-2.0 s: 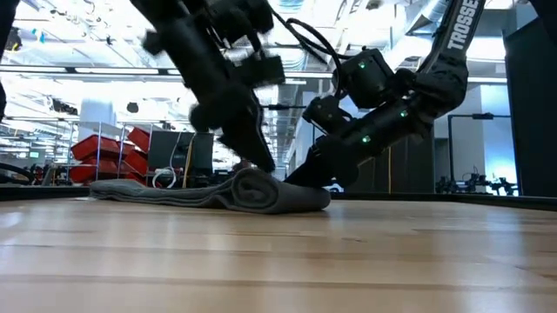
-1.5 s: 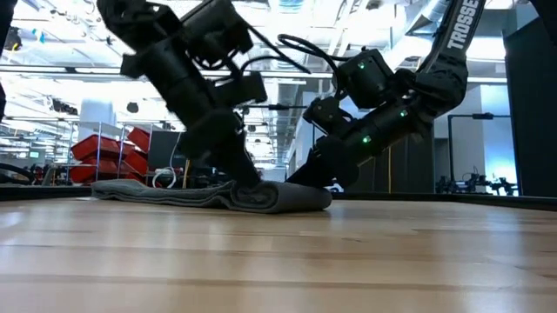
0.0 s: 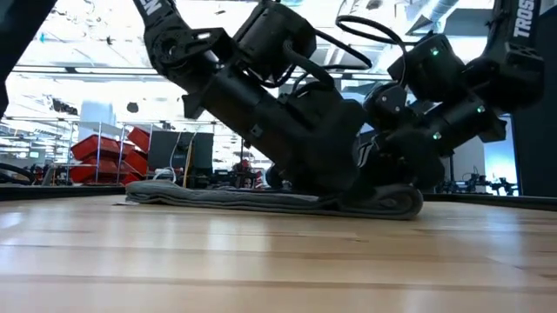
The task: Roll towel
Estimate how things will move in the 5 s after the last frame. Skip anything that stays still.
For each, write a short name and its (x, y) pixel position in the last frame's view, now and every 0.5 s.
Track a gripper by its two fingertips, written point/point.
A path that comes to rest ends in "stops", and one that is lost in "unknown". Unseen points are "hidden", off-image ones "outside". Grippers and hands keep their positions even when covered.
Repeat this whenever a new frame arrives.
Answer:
gray towel: (278, 200) (278, 199) (288, 198) (294, 198) (299, 198) (300, 198) (300, 198) (284, 197) (269, 197) (256, 196) (244, 195)
left gripper: (370, 198)/(375, 193) (334, 186)/(340, 183) (334, 203)/(340, 199) (339, 209)/(345, 204) (370, 159)/(375, 155) (375, 178)/(381, 174) (368, 194)/(374, 191) (358, 184)/(364, 180) (349, 173)/(354, 169) (329, 178)/(334, 174) (301, 192)/(307, 188)
right gripper: (359, 195)/(348, 189) (349, 190)/(340, 184) (358, 176)/(352, 172) (403, 171)/(398, 167) (465, 191)/(461, 187) (481, 207)/(476, 202) (466, 221)/(458, 213) (438, 215)/(431, 208) (409, 209)/(403, 203) (394, 200)/(389, 193) (384, 187)/(380, 181)

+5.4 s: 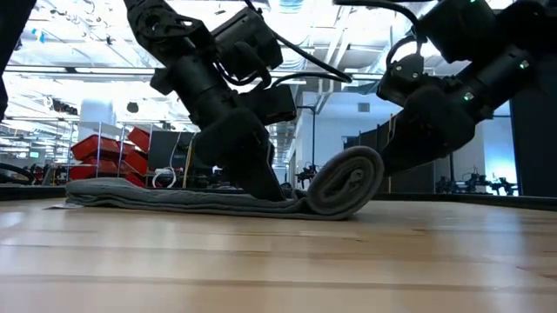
gray towel: (234, 194) (237, 195) (241, 196) (236, 195) (224, 193) (217, 193) (216, 193) (221, 192) (222, 191) (214, 191) (209, 191)
left gripper: (278, 203)/(285, 199) (279, 203)/(285, 199) (280, 203)/(286, 199) (279, 203)/(286, 199) (277, 203)/(283, 199) (285, 172)/(290, 169) (294, 172)/(300, 169) (303, 195)/(310, 192) (302, 198)/(309, 194) (290, 185)/(296, 182) (272, 178)/(278, 175)
right gripper: (377, 177)/(372, 171) (388, 188)/(382, 182) (397, 201)/(391, 195) (387, 196)/(381, 190) (363, 182)/(358, 175) (356, 179)/(351, 172) (353, 178)/(349, 171) (350, 175)/(346, 168) (344, 172)/(341, 165) (339, 166)/(335, 159) (333, 160)/(330, 154)

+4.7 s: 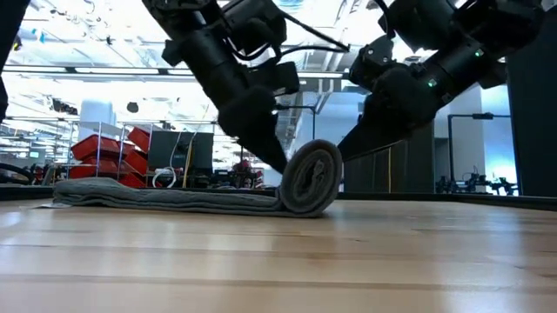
gray towel: (211, 191) (214, 192) (225, 192) (231, 193) (240, 195) (246, 195) (247, 195) (245, 196) (237, 197) (231, 198) (226, 197)
left gripper: (285, 177)/(292, 173) (282, 180)/(288, 177) (306, 186)/(313, 183) (309, 187)/(316, 183) (318, 172)/(324, 169) (283, 194)/(289, 190) (265, 197)/(272, 194) (263, 197)/(269, 194) (260, 197)/(267, 193) (254, 197)/(262, 193) (251, 197)/(260, 193)
right gripper: (337, 162)/(333, 155) (336, 162)/(332, 156) (342, 166)/(338, 160) (394, 185)/(389, 181) (373, 217)/(368, 208) (393, 152)/(387, 147) (342, 161)/(335, 155) (332, 164)/(323, 159) (332, 193)/(314, 188) (347, 195)/(324, 190) (339, 187)/(322, 180)

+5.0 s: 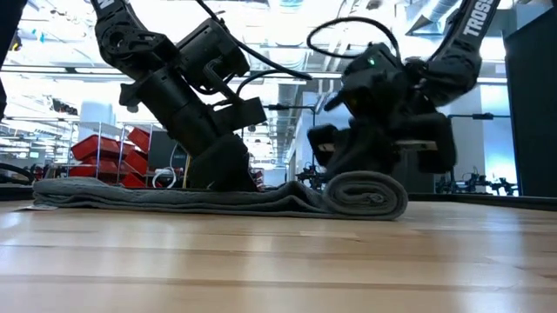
gray towel: (226, 197) (226, 197) (219, 198) (219, 198) (221, 199) (218, 199) (215, 198) (210, 199) stops
left gripper: (251, 197)/(260, 193) (251, 197)/(260, 193) (251, 198)/(261, 195) (249, 198)/(260, 195) (248, 198)/(260, 195) (245, 199)/(262, 195) (240, 200)/(263, 194) (232, 200)/(263, 194) (228, 200)/(263, 193) (228, 201)/(264, 194) (229, 177)/(271, 179)
right gripper: (339, 187)/(322, 180) (331, 197)/(311, 192) (357, 204)/(331, 204) (362, 205)/(336, 206) (383, 206)/(351, 207) (379, 206)/(345, 206) (379, 208)/(340, 207) (386, 209)/(343, 209) (403, 208)/(364, 208) (377, 197)/(349, 196) (339, 148)/(328, 149)

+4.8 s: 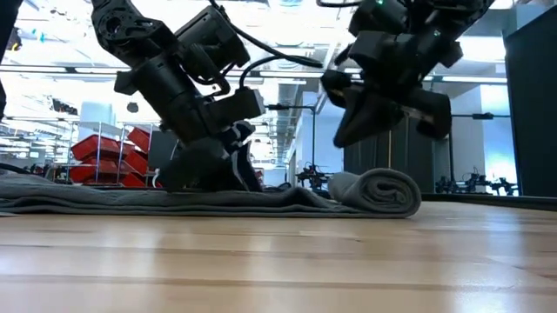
gray towel: (206, 198) (206, 198) (207, 198) (202, 198) (197, 197) (192, 197) (206, 197) (201, 196) (185, 196) (159, 196) (144, 196)
left gripper: (214, 199)/(262, 193) (252, 144)/(284, 158) (247, 187)/(281, 189) (276, 165)/(302, 169) (308, 173)/(328, 176) (303, 199)/(323, 198) (331, 204)/(341, 201) (320, 191)/(334, 189) (283, 190)/(300, 187) (237, 200)/(254, 194) (227, 201)/(244, 196)
right gripper: (348, 144)/(336, 146) (325, 154)/(315, 152) (320, 158)/(308, 156) (374, 164)/(364, 160) (412, 195)/(404, 190) (390, 215)/(379, 209) (384, 216)/(372, 208) (381, 200)/(369, 191) (367, 191)/(356, 181) (341, 189)/(332, 179) (322, 180)/(314, 170)

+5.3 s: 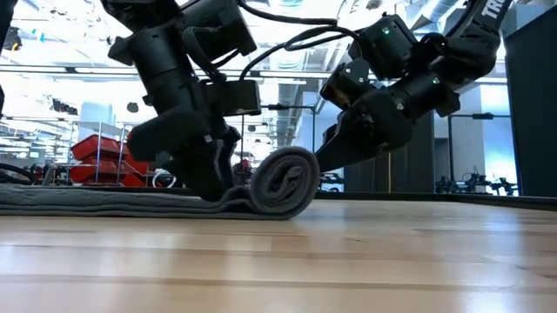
gray towel: (135, 196) (130, 195) (138, 197) (153, 197) (150, 197) (149, 197) (169, 197) (202, 197) (230, 196) stops
left gripper: (214, 201)/(232, 196) (211, 192)/(222, 189) (201, 177)/(211, 174) (236, 162)/(243, 159) (261, 168)/(269, 164) (265, 192)/(276, 187) (289, 203)/(302, 197) (328, 205)/(341, 197) (361, 207)/(373, 196) (368, 203)/(380, 194) (368, 193)/(378, 187)
right gripper: (311, 174)/(305, 165) (293, 160)/(289, 154) (282, 156)/(278, 151) (333, 179)/(327, 173) (352, 199)/(345, 192) (337, 210)/(330, 201) (352, 213)/(344, 204) (387, 212)/(376, 202) (416, 208)/(403, 199) (417, 198)/(405, 187) (406, 185)/(395, 175)

